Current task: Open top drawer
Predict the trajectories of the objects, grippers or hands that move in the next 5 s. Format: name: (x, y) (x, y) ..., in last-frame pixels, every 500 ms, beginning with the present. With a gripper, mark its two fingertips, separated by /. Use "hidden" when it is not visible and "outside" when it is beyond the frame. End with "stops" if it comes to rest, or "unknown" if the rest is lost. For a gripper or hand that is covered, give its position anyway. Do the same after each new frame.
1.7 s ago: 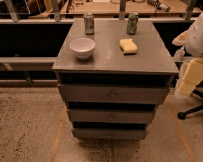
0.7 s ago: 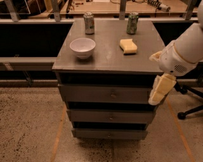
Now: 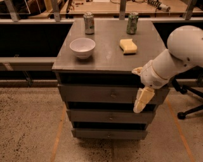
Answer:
grey wooden drawer with metal knob: (114, 89) (114, 89) (114, 89) (114, 89) (114, 89) (114, 89) (114, 89) (114, 90) (114, 93) (114, 96) (114, 97)
robot gripper: (132, 72)/(136, 112) (133, 75)/(135, 114) (133, 79)/(135, 116) (133, 81)/(134, 118) (131, 82)/(133, 117) (128, 81)/(131, 116) (127, 83)/(129, 112) (125, 86)/(126, 106) (125, 91)/(125, 99) (124, 97)/(126, 103) (125, 98)/(126, 104)

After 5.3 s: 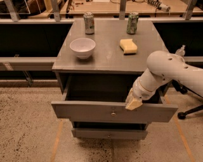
grey wooden drawer with metal knob: (114, 99) (114, 99) (114, 99) (114, 99) (114, 99) (114, 99) (114, 99) (114, 99) (114, 100) (114, 102) (114, 105)
robot gripper: (126, 102)/(127, 108) (127, 97)/(129, 116) (129, 90)/(132, 121) (129, 93)/(131, 112) (129, 95)/(131, 104) (129, 97)/(130, 99) (127, 99)/(128, 100) (124, 101)/(126, 103) (122, 102)/(124, 104) (121, 105)/(122, 107) (121, 111)/(123, 113)

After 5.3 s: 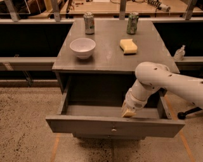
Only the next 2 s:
grey wooden drawer with metal knob: (115, 108) (115, 111) stops
robot gripper: (121, 115)/(123, 117) (121, 121)/(123, 123) (122, 119)/(123, 121) (132, 103)/(134, 105) (143, 86)/(144, 89)

